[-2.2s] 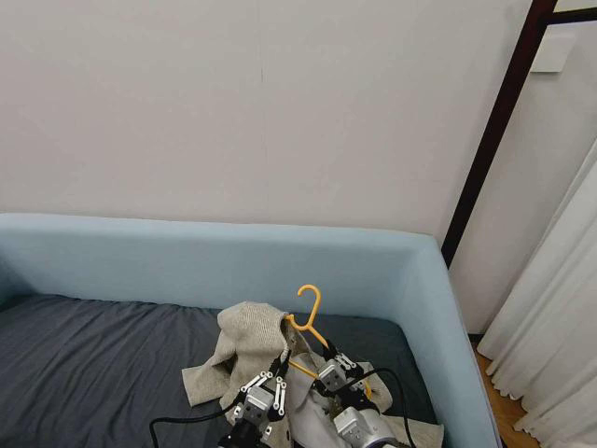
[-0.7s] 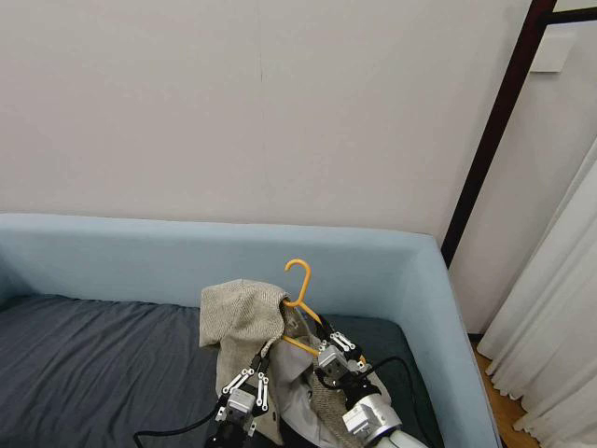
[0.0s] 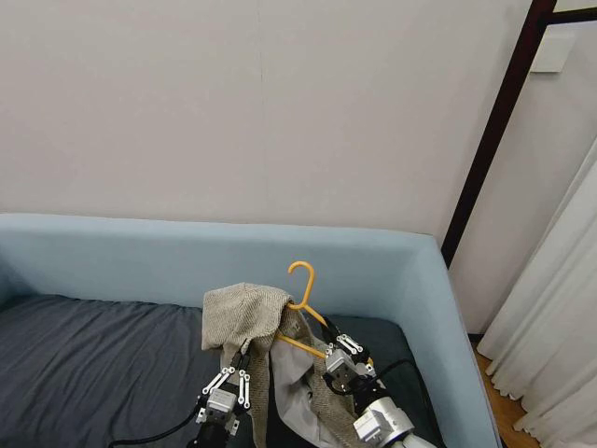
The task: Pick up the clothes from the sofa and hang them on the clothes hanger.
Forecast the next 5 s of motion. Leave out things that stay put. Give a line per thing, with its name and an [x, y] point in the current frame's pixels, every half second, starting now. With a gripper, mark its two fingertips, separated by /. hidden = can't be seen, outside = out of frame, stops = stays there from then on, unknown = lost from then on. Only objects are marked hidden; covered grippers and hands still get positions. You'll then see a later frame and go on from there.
beige knit jacket: [282, 363] [278, 371] [278, 372] [278, 368] [274, 360] [261, 347] [257, 336] [260, 348] [250, 357] [235, 374] [230, 387]
yellow plastic hanger: [296, 322] [296, 336] [292, 335] [290, 328] [284, 320] [277, 303] [283, 292] [270, 301] [248, 311] [223, 329] [211, 336]
robot's left gripper: [249, 344]/[249, 344] [211, 323]/[211, 323] [231, 330]/[231, 330] [266, 346]/[267, 346] [263, 356]/[263, 356] [253, 345]/[260, 348] [189, 328]/[222, 344] [193, 265]/[214, 305] [158, 260]/[165, 300] [179, 288]/[182, 331] [184, 323]/[183, 360]
robot's right gripper: [324, 321]/[323, 322] [329, 334]/[328, 336] [322, 336]/[321, 337] [320, 339]/[318, 341] [311, 334]/[310, 335] [308, 308]/[306, 309] [314, 296]/[313, 296] [302, 301]/[301, 302] [285, 308]/[284, 309] [264, 326]/[263, 327] [250, 332]/[249, 333]

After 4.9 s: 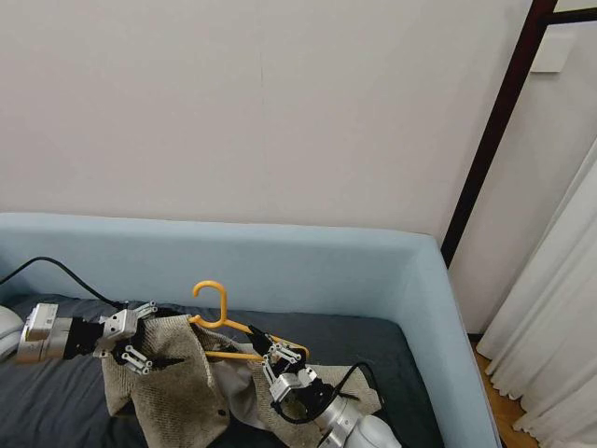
beige knit jacket: [229, 386] [232, 388] [234, 387] [232, 376] [229, 368] stops
yellow plastic hanger: [211, 336] [214, 336] [215, 331] [213, 311] [208, 297] stops
robot's left gripper: [182, 318]/[182, 358] [189, 333]/[189, 349] [198, 344]/[198, 348] [198, 315]/[198, 318] [194, 300]/[195, 303] stops
robot's right gripper: [252, 331]/[251, 332] [246, 329]/[245, 330] [256, 315]/[253, 318] [267, 352]/[252, 376] [288, 378]/[273, 410] [276, 405]/[266, 441] [274, 415]/outside [286, 402]/[277, 432] [297, 387]/[289, 415] [290, 384]/[282, 409] [284, 394]/[280, 404]

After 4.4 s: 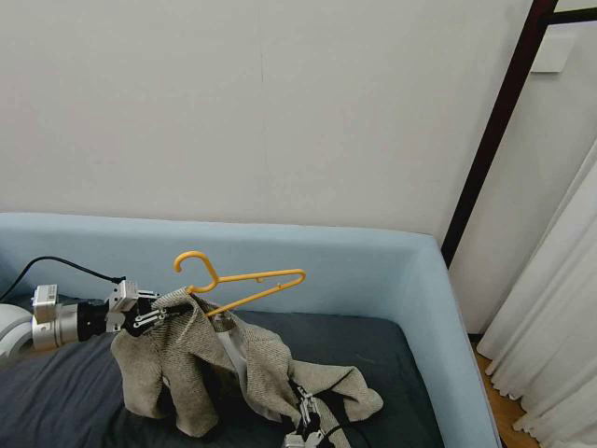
beige knit jacket: [229, 369] [231, 368] [233, 368] [242, 362] [253, 352] [254, 340] [255, 334] [251, 364] [257, 366] [265, 353] [274, 338]
yellow plastic hanger: [205, 297] [207, 297] [209, 298] [211, 299] [213, 300] [213, 297] [213, 296] [238, 325] [238, 341] [247, 321] [259, 292]
robot's left gripper: [191, 302]/[192, 305] [191, 302]/[192, 305] [192, 302]/[193, 305] [199, 303]/[200, 307] [200, 308]/[201, 311] [201, 303]/[201, 307] [199, 302]/[200, 305] [230, 329]/[231, 332] [227, 353]/[228, 356] [237, 313]/[237, 314] [249, 297]/[250, 298]
robot's right gripper: [292, 383]/[283, 411] [286, 390]/[281, 403] [294, 393]/[294, 394] [306, 331]/[306, 331] [327, 283]/[327, 283] [338, 264]/[338, 264] [334, 246]/[334, 246] [295, 283]/[295, 283] [302, 267]/[302, 268] [274, 345]/[274, 345] [296, 332]/[287, 349]

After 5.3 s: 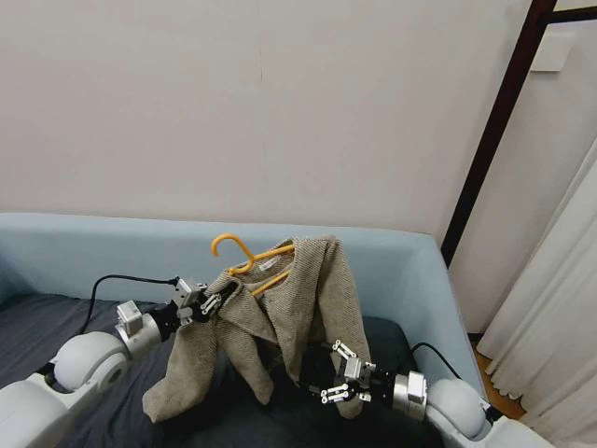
beige knit jacket: [265, 325] [255, 333] [251, 340] [251, 340] [251, 340] [250, 341] [249, 342] [251, 344] [257, 344] [266, 351] [269, 356]
yellow plastic hanger: [245, 277] [231, 281] [234, 290] [235, 290] [235, 289] [235, 291] [237, 293] [243, 293] [246, 290] [247, 291] [251, 298]
robot's left gripper: [234, 281]/[235, 282] [219, 283]/[220, 284] [221, 293]/[222, 294] [227, 295]/[227, 296] [223, 293]/[223, 294] [226, 296]/[227, 297] [224, 297]/[225, 299] [229, 296]/[230, 297] [231, 292]/[232, 293] [230, 288]/[231, 289] [234, 294]/[234, 295]
robot's right gripper: [311, 346]/[300, 379] [318, 280]/[282, 299] [303, 272]/[267, 288] [319, 262]/[285, 271] [307, 274]/[293, 278] [290, 264]/[290, 264] [275, 274]/[275, 274] [271, 291]/[263, 296] [268, 273]/[240, 293] [308, 266]/[292, 306] [312, 289]/[303, 330]

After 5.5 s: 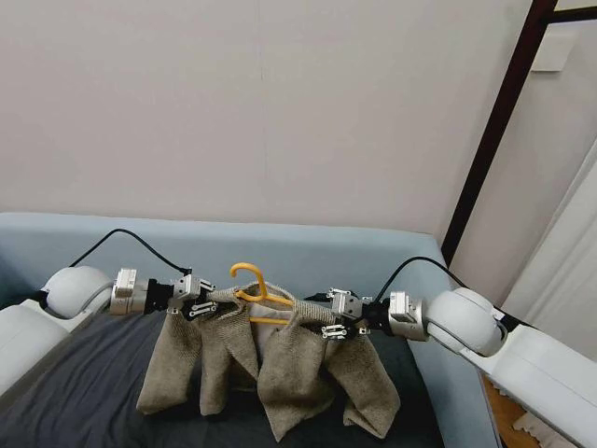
beige knit jacket: [271, 358] [272, 362] [272, 362] [280, 360] [292, 357] [302, 335] [312, 312] [300, 315] [315, 312] [308, 309] [313, 302]
yellow plastic hanger: [256, 303] [258, 310] [260, 310] [267, 301] [278, 286] [284, 260] [290, 234] [284, 238] [291, 235] [292, 230] [304, 221]
robot's left gripper: [240, 299]/[240, 300] [243, 300]/[243, 302] [245, 298]/[245, 300] [223, 272]/[224, 292] [194, 236]/[209, 272] [226, 269]/[256, 286] [223, 267]/[250, 278] [241, 266]/[252, 271] [251, 266]/[251, 266] [271, 249]/[271, 249] [277, 274]/[277, 275]
robot's right gripper: [308, 301]/[304, 325] [305, 328]/[305, 332] [305, 333]/[305, 337] [321, 318]/[320, 322] [325, 300]/[324, 303] [335, 264]/[333, 267] [328, 257]/[326, 259] [325, 257]/[322, 260] [324, 258]/[321, 260] [328, 253]/[325, 255] [319, 253]/[316, 255]

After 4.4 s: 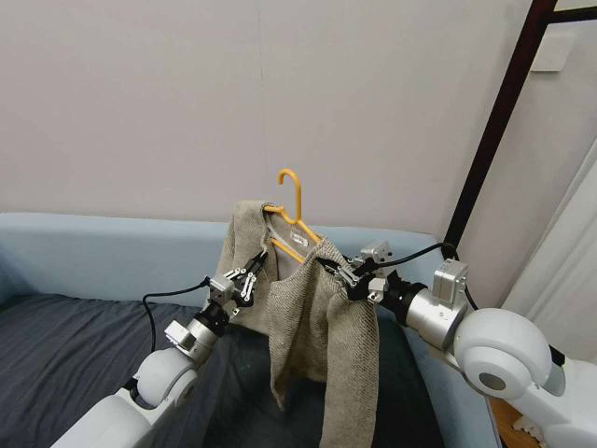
beige knit jacket: [307, 310] [312, 303] [316, 297] [354, 280] [441, 247] [523, 228] [546, 229] [532, 193] [524, 174] [518, 167] [520, 173]
yellow plastic hanger: [289, 231] [301, 223] [314, 214] [362, 191] [463, 149] [559, 117] [595, 114] [573, 97] [566, 63] [572, 55] [571, 60]
robot's left gripper: [264, 253]/[264, 254] [277, 272]/[277, 272] [276, 270]/[281, 272] [240, 281]/[263, 291] [220, 281]/[255, 294] [215, 276]/[250, 289] [214, 269]/[249, 282] [216, 272]/[250, 284] stops
robot's right gripper: [324, 254]/[321, 256] [322, 254]/[318, 255] [329, 244]/[326, 246] [371, 221]/[368, 223] [468, 182]/[463, 183] [584, 133]/[577, 133] outside [589, 107]/[583, 108] [577, 74]/[571, 74] [578, 68]/[573, 68] [564, 82]/[559, 81]

